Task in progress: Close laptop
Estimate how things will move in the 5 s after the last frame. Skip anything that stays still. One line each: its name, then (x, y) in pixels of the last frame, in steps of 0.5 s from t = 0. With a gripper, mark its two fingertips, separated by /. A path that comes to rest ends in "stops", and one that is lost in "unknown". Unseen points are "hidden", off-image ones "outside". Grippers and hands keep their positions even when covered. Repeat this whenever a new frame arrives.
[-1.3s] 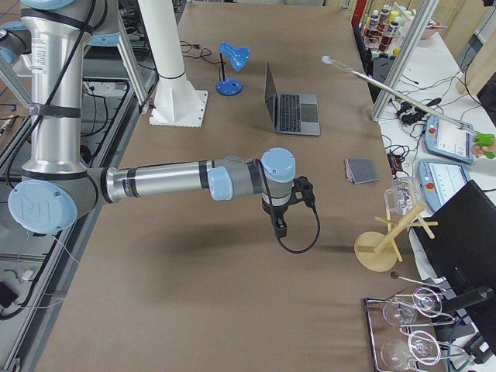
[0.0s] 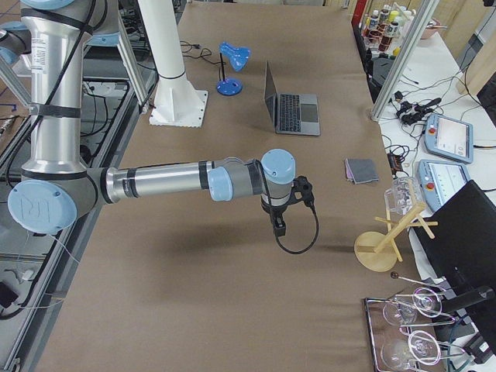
left gripper: (281, 236)/(281, 233) (279, 231)/(279, 229) (278, 225)/(278, 223) (267, 187)/(267, 185) (255, 149)/(255, 147) (250, 124)/(250, 122) (250, 114)/(250, 111) (251, 103)/(251, 101) (260, 100)/(260, 98) (272, 98)/(272, 96) (290, 100)/(290, 97)
right gripper: outside outside outside outside outside (262, 31)/(262, 29) (260, 47)/(260, 45) (259, 63)/(259, 60) (266, 66)/(266, 63) (276, 68)/(276, 65) (291, 70)/(291, 68)

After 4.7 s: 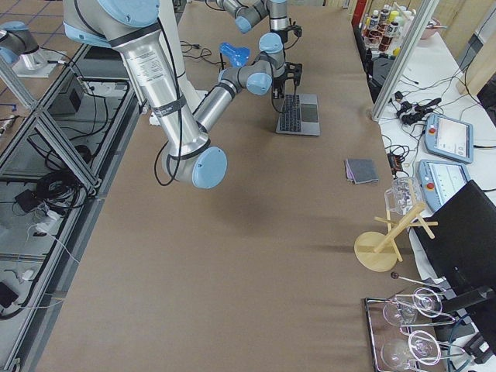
left gripper: (277, 98)/(277, 96) (295, 101)/(295, 99) (309, 108)/(309, 106) (311, 119)/(311, 116) (313, 130)/(313, 128) (316, 143)/(316, 141) (319, 157)/(319, 155) (300, 205)/(300, 203) (279, 257)/(279, 255) (279, 254)/(279, 251) (279, 250)/(279, 247)
right gripper: (280, 68)/(280, 66) (295, 72)/(295, 69) (309, 80)/(309, 78) (310, 89)/(310, 86) (309, 86)/(309, 84) (302, 61)/(302, 59) (294, 36)/(294, 34) outside outside outside outside

